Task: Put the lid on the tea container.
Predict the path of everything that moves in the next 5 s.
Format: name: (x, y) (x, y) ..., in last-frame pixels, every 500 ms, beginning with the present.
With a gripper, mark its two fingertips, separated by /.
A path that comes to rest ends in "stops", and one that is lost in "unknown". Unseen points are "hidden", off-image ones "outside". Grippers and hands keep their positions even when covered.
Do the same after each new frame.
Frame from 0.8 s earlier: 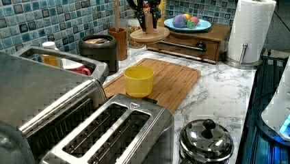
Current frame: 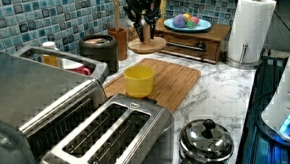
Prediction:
round wooden lid with handle: (147, 43) (140, 40) (135, 38) (122, 27) (105, 14) (100, 16) (100, 23) (101, 31) (101, 32) (98, 31) (97, 32)
black robot gripper: (142, 42)/(152, 39) (136, 40)/(146, 37) (131, 37)/(141, 34) (118, 25)/(128, 24) (101, 12)/(111, 12) (96, 14)/(105, 14) (96, 22)/(105, 21) (96, 29)/(105, 28) (96, 31)/(105, 29) (93, 29)/(102, 28) (90, 30)/(104, 28)

